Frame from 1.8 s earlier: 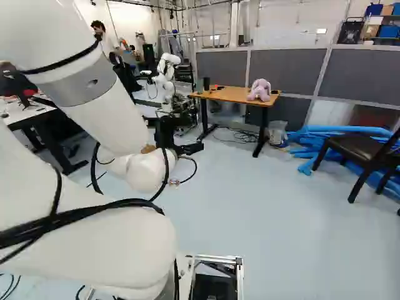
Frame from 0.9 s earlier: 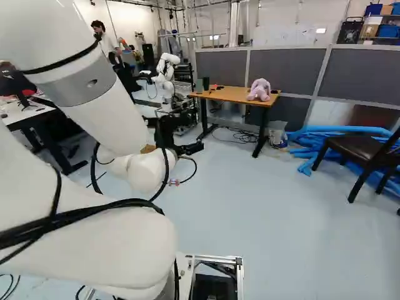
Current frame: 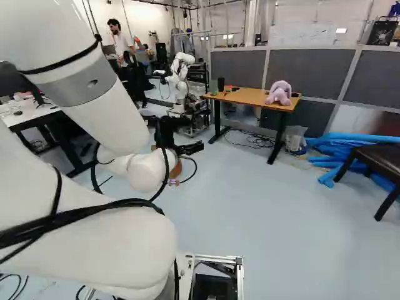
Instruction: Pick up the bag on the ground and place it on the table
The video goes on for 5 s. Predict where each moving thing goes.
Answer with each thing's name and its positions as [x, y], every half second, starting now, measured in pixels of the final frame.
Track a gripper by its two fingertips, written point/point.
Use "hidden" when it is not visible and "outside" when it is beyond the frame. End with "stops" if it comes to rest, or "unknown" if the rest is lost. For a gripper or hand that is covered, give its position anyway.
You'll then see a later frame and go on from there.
brown paper bag: [168, 163] [177, 167] [184, 172] [186, 180] [187, 187] [190, 194] [195, 201] [198, 206] stops
robot gripper: [148, 120]/[190, 122] [148, 120]/[191, 122] [148, 120]/[191, 123] [148, 120]/[191, 123] [148, 120]/[191, 123] [148, 121]/[191, 123] [148, 121]/[191, 123] [148, 120]/[192, 122] [151, 118]/[193, 119] [154, 114]/[194, 115] [159, 111]/[197, 112]

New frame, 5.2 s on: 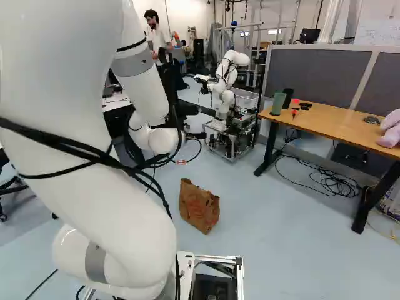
robot gripper: [161, 110]/[198, 111] [167, 114]/[201, 115] [172, 119]/[204, 120] [176, 126]/[206, 127] [180, 141]/[204, 139] [184, 164]/[201, 155] [186, 179]/[201, 168] [187, 184]/[202, 174] [189, 187]/[202, 177] [191, 191]/[203, 181] [191, 194]/[203, 184]

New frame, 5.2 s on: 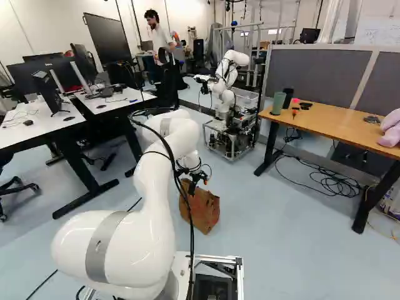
brown paper bag: [199, 206] [199, 206] [199, 206] [200, 207] [201, 205] [201, 201] [200, 198] [199, 196] [197, 195] [196, 194] [196, 191]
robot gripper: [191, 196]/[203, 186] [192, 199]/[203, 189] [193, 202]/[203, 192] [197, 199]/[199, 196] [198, 196]/[200, 195] [198, 194]/[200, 192] [197, 191]/[199, 189] [195, 187]/[197, 187] [193, 184]/[195, 184] [192, 182]/[195, 181] [191, 178]/[194, 177]

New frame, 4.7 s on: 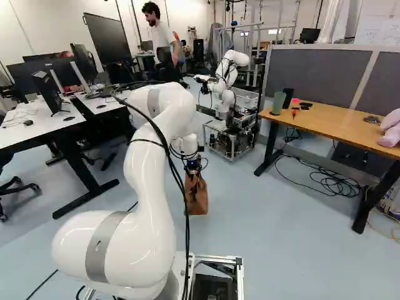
brown paper bag: [196, 193] [196, 189] [195, 186] [194, 183] [193, 181] [193, 177] [192, 171] [190, 169] [188, 165] [187, 159] [187, 153]
robot gripper: [192, 181]/[194, 180] [191, 176]/[194, 176] [191, 172]/[193, 172] [191, 169]/[193, 169] [190, 165]/[193, 165] [189, 161]/[192, 161] [189, 154]/[191, 154] [187, 150]/[190, 150] [186, 145]/[188, 145] [184, 139]/[187, 139] [184, 133]/[186, 133]

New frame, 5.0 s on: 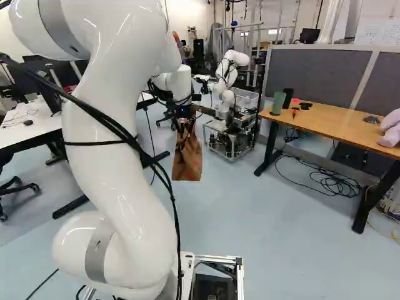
brown paper bag: [187, 153] [187, 149] [188, 146] [189, 143] [189, 136] [189, 128] [189, 121] [188, 115] [186, 110] stops
robot gripper: [184, 133]/[186, 133] [183, 127]/[186, 127] [183, 122]/[185, 122] [182, 117]/[185, 117] [183, 108]/[185, 108] [184, 98]/[186, 98] [183, 88]/[186, 88] [183, 80]/[185, 80] [180, 72]/[182, 72] stops

